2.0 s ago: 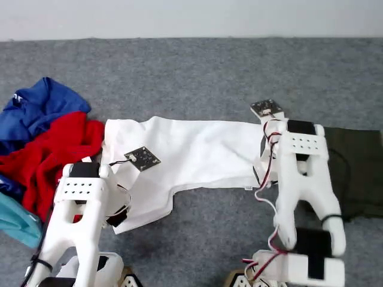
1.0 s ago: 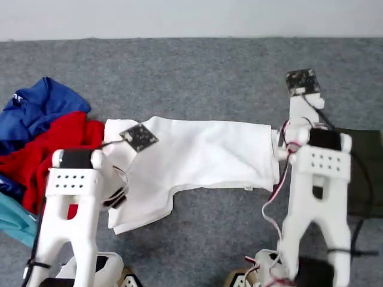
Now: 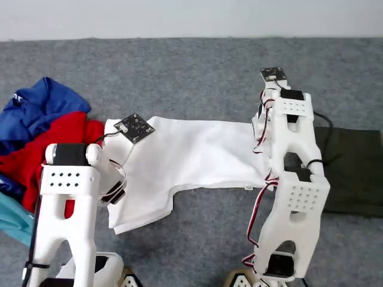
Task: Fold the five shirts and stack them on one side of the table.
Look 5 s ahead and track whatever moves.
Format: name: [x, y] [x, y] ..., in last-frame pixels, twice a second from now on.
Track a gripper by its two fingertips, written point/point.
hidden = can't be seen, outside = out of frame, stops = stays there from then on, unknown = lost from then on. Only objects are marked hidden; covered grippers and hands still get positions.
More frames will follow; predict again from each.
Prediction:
left gripper: [107, 199]/[114, 203] [106, 201]/[114, 205] [106, 203]/[114, 207] [108, 212]/[117, 217] [112, 223]/[121, 227] [117, 215]/[124, 219] [121, 196]/[129, 198] [126, 176]/[133, 178] [125, 175]/[132, 178] [123, 178]/[130, 183] [121, 185]/[128, 191]
right gripper: [267, 135]/[256, 136] [274, 139]/[264, 140] [280, 144]/[272, 144] [290, 131]/[281, 132] [293, 129]/[284, 129] [292, 132]/[283, 132] [288, 138]/[280, 139] [284, 145]/[277, 145] [258, 153]/[251, 156] [227, 163]/[219, 167] [213, 164]/[205, 169]

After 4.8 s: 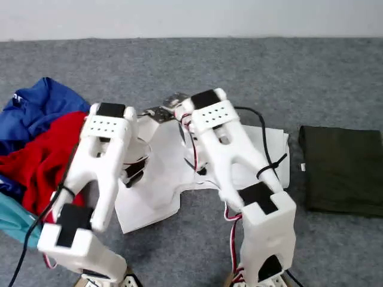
left gripper: [122, 180]/[129, 187] [119, 192]/[126, 198] [116, 203]/[124, 209] [111, 212]/[118, 217] [106, 218]/[113, 223] [108, 220]/[116, 226] stops
right gripper: [208, 169]/[200, 174] [220, 158]/[211, 162] [232, 147]/[222, 149] [242, 142]/[232, 143] [254, 143]/[244, 144] [274, 150]/[263, 152] [270, 146]/[259, 148] [271, 140]/[265, 141] [279, 134]/[273, 135] [285, 142]/[278, 143] [284, 152]/[276, 153]

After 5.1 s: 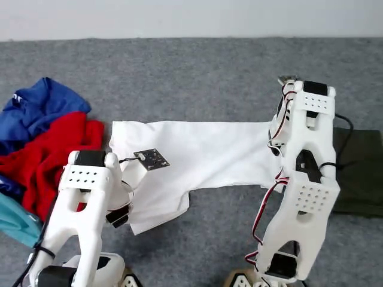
left gripper: [108, 222]/[116, 227] [108, 222]/[116, 227] [108, 222]/[116, 227] [114, 208]/[121, 211] [120, 193]/[127, 195] [127, 177]/[133, 177] [137, 154]/[142, 155] [129, 179]/[135, 181] [121, 205]/[128, 207] [114, 195]/[121, 196] [106, 176]/[113, 175]
right gripper: [284, 154]/[276, 155] [283, 157]/[275, 158] [282, 151]/[275, 151] [286, 150]/[279, 151] [290, 150]/[282, 150] [291, 153]/[284, 154] [283, 175]/[275, 177] [280, 178]/[272, 179] [278, 180]/[269, 181] stops

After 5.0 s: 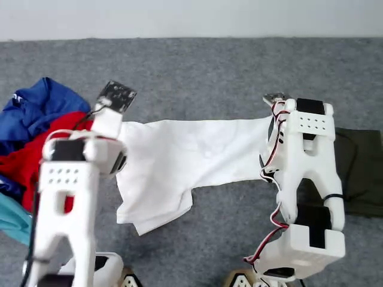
white shirt: [196, 160] [196, 160] [196, 160] [195, 160] [190, 160] [187, 159] [188, 158] [195, 157] stops
left gripper: [108, 174]/[115, 173] [109, 162]/[118, 161] [99, 159]/[111, 161] [116, 149]/[128, 150] [110, 152]/[118, 153] [108, 150]/[119, 152] [108, 151]/[121, 155] [109, 153]/[121, 158] [119, 169]/[130, 174] [133, 191]/[142, 197] [147, 212]/[153, 218]
right gripper: [277, 181]/[268, 182] [277, 181]/[268, 182] [277, 181]/[268, 182] [277, 181]/[268, 182] [276, 177]/[267, 178] [272, 162]/[262, 163] [273, 156]/[265, 157] [282, 155]/[275, 155] [289, 157]/[281, 157] [293, 160]/[285, 161] [296, 164]/[288, 164]

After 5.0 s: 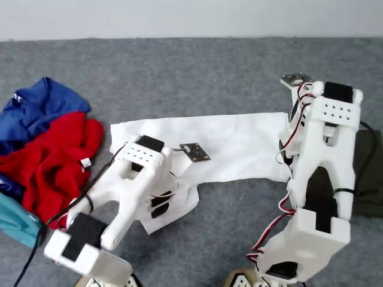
left gripper: [147, 212]/[153, 218] [146, 212]/[152, 218] [144, 212]/[150, 218] [150, 204]/[156, 210] [141, 179]/[146, 183] [142, 159]/[148, 164] [142, 167]/[148, 174] [144, 192]/[150, 201] [144, 199]/[151, 209] [144, 197]/[151, 206] [153, 197]/[160, 203]
right gripper: [296, 164]/[288, 164] [296, 164]/[288, 164] [295, 167]/[286, 168] [290, 188]/[279, 191] [290, 191]/[279, 193] [281, 199]/[270, 202] [273, 201]/[263, 204] stops

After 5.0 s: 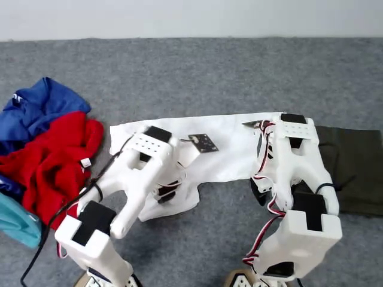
left gripper: [153, 197]/[160, 203] [155, 198]/[160, 204] [156, 198]/[161, 204] [160, 190]/[165, 195] [164, 183]/[169, 187] [160, 166]/[165, 170] [156, 155]/[161, 159] [157, 141]/[162, 144] [154, 136]/[162, 142] [150, 143]/[160, 152] [145, 159]/[155, 169]
right gripper: [273, 202]/[262, 205] [273, 202]/[262, 205] [273, 202]/[262, 205] [273, 202]/[262, 205] [273, 202]/[262, 205] [273, 202]/[262, 205] [273, 202]/[262, 205] [270, 206]/[259, 210] [269, 207]/[258, 210] [269, 196]/[258, 199] [270, 173]/[259, 174]

